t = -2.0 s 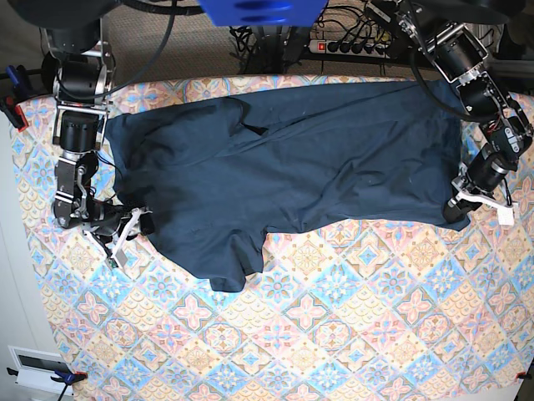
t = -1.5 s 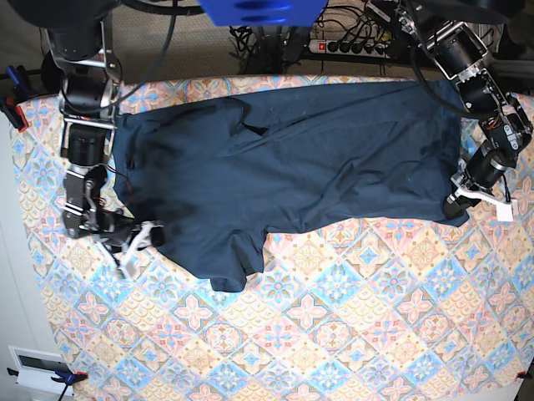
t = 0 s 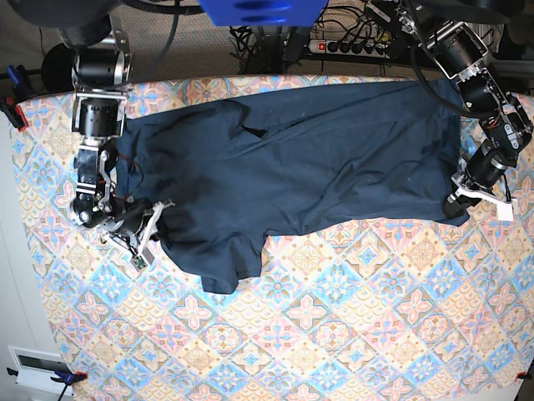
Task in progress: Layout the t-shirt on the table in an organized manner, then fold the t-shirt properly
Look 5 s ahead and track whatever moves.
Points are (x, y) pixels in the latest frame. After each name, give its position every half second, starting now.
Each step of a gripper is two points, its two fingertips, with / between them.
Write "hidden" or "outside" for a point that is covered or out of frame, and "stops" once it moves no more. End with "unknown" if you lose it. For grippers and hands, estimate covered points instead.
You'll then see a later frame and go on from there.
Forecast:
dark blue t-shirt: (285, 170) (288, 159) (291, 149) (284, 143) (273, 137) (268, 135) (267, 135) (265, 135) (267, 135) stops
robot's left gripper: (445, 209)/(444, 210) (447, 199)/(446, 200) (468, 174)/(468, 175) (458, 139)/(457, 140) (426, 123)/(423, 123) (461, 122)/(448, 132) (465, 128)/(455, 139) (464, 148)/(457, 158) (465, 157)/(458, 167) (466, 162)/(458, 172) (466, 162)/(459, 173)
robot's right gripper: (162, 227)/(160, 228) (145, 218)/(144, 219) (125, 207)/(123, 208) (121, 172)/(119, 173) (112, 165)/(110, 166) (104, 168)/(102, 169) (94, 176)/(78, 183) (137, 221)/(121, 231) (177, 212)/(163, 220) (187, 196)/(176, 204) (164, 205)/(163, 206)

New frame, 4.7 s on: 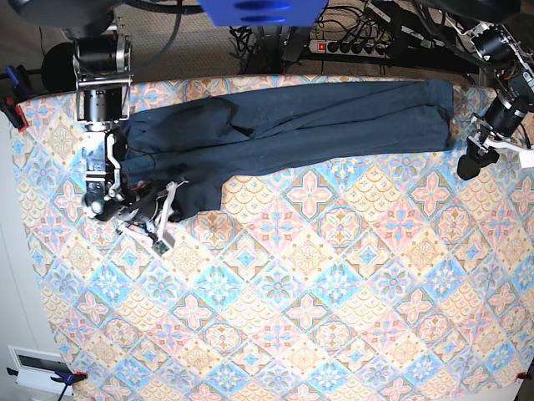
dark blue t-shirt: (269, 134) (273, 134) (277, 134) (278, 134) (278, 134) (280, 136) (282, 140) (302, 142) (299, 142) (286, 141) (281, 141)
robot's left gripper: (466, 163)/(459, 173) (466, 163)/(459, 173) (467, 159)/(459, 170) (484, 158)/(474, 167) (478, 118)/(466, 127) (441, 116)/(425, 123) (440, 132)/(438, 133) (493, 165)/(492, 166) (435, 157)/(433, 158) (389, 160)/(387, 160) (365, 154)/(363, 155)
robot's right gripper: (177, 204)/(176, 205) (156, 193)/(154, 194) (134, 140)/(133, 141) (138, 134)/(126, 143) (118, 148)/(106, 155) (124, 151)/(111, 159) (123, 152)/(111, 160) (123, 154)/(110, 162) stops

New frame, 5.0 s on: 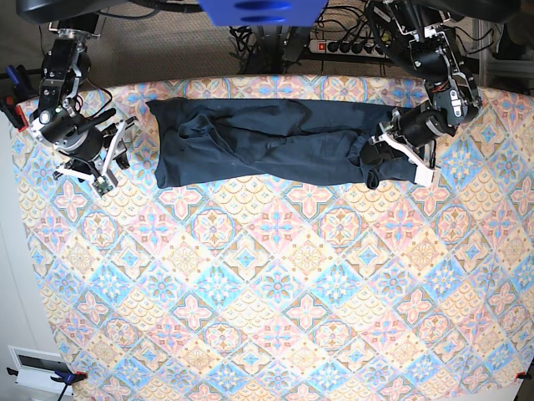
dark blue t-shirt: (281, 141) (283, 141) (283, 141) (283, 141) (283, 141) (283, 141) (283, 141) (284, 141) (290, 140) (241, 165) (250, 180)
robot's left gripper: (365, 154)/(363, 155) (394, 168)/(376, 168) (386, 139)/(372, 139) (355, 169)/(344, 169) (389, 161)/(376, 162) (386, 160)/(372, 161) (386, 159)/(372, 160) (386, 159)/(373, 160) (387, 159)/(373, 160) (382, 164)/(369, 165) (382, 163)/(369, 164)
robot's right gripper: (122, 158)/(109, 166) (122, 158)/(109, 166) (116, 159)/(103, 166) (116, 159)/(103, 166) (124, 152)/(111, 159) (153, 151)/(141, 158) (172, 142)/(154, 153) (191, 136)/(174, 144) (200, 135)/(197, 136) (135, 181)/(132, 182) (157, 207)/(154, 209)

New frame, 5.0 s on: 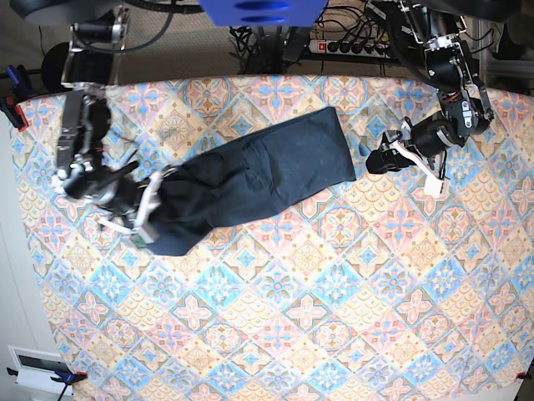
dark blue t-shirt: (250, 180) (290, 168) (293, 169) (295, 170) (296, 170) (302, 166) (302, 166) (304, 163) (306, 161) stops
robot's left gripper: (382, 163)/(369, 164) (379, 157)/(367, 159) (351, 145)/(336, 144) (341, 154)/(327, 155) (342, 156)/(329, 156) (372, 154)/(360, 156) (408, 166)/(400, 168) (409, 173)/(400, 176) (397, 171)/(388, 172) (394, 180)/(383, 181) (356, 146)/(356, 146)
robot's right gripper: (167, 207)/(165, 209) (245, 190)/(243, 193) (292, 187)/(290, 191) (304, 161)/(302, 165) (333, 153)/(328, 173) (322, 180)/(312, 202) (299, 174)/(298, 175) (326, 145)/(326, 146) (294, 148)/(294, 148) (305, 133)/(304, 134) (257, 212)/(256, 213)

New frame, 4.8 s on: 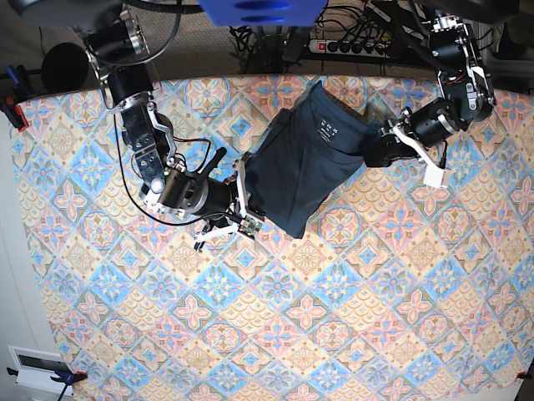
dark blue t-shirt: (306, 159) (303, 159) (302, 156) (278, 180) (259, 200) (258, 200) (249, 197) (240, 194) (224, 198) stops
robot's left gripper: (371, 158)/(367, 158) (341, 135)/(341, 135) (344, 157)/(343, 157) (346, 183)/(346, 183) (360, 199)/(359, 199) (302, 167)/(302, 167) (309, 167)/(308, 167) (290, 192)/(289, 191) (249, 212)/(249, 212) (299, 202)/(298, 202) (230, 169)/(229, 168)
robot's right gripper: (258, 205)/(257, 206) (272, 228)/(272, 228) (309, 216)/(309, 217) (263, 211)/(263, 212) (212, 247)/(212, 248) (202, 236)/(202, 236) (188, 220)/(187, 220) (157, 179)/(156, 180) (154, 166)/(154, 167) (202, 200)/(202, 200) (190, 177)/(189, 178)

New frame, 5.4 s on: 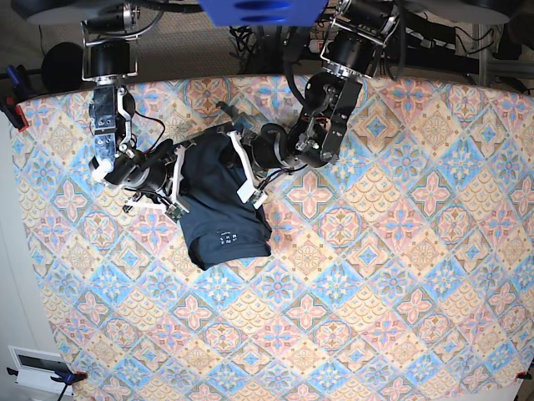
dark blue t-shirt: (220, 199) (214, 198) (219, 200) (218, 200) (192, 201) (152, 202) (148, 203) stops
robot's left gripper: (214, 157)/(214, 157) (238, 151)/(238, 151) (306, 193)/(306, 193) (373, 186)/(372, 186) (373, 190)/(372, 190) (372, 190)/(371, 190) (371, 188)/(371, 188) (373, 182)/(372, 182) stops
robot's right gripper: (179, 182)/(178, 182) (171, 199)/(171, 200) (219, 195)/(218, 196) (256, 211)/(255, 212) (233, 214)/(233, 214) (180, 220)/(180, 220) (163, 209)/(163, 209) (150, 149)/(150, 149) (171, 148)/(171, 148) (182, 156)/(182, 156) (165, 160)/(165, 160)

